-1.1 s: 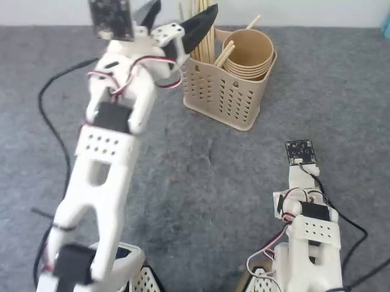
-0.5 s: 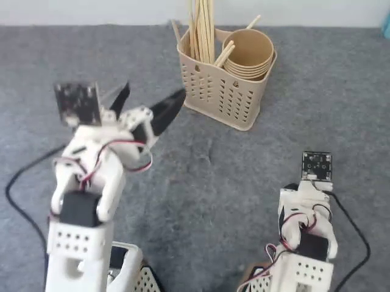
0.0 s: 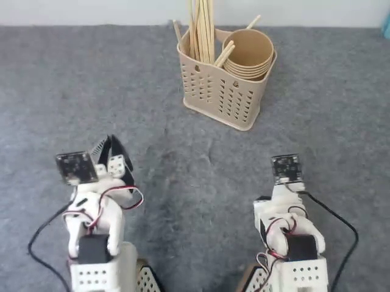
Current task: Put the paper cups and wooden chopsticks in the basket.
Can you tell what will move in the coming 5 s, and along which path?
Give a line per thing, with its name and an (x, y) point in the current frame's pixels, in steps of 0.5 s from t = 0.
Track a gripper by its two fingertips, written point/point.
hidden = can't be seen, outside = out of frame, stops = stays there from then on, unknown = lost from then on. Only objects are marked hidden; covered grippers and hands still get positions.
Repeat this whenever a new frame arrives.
left gripper: (108, 136)/(113, 135) (113, 174)/(118, 174) (115, 187)/(119, 187) stops

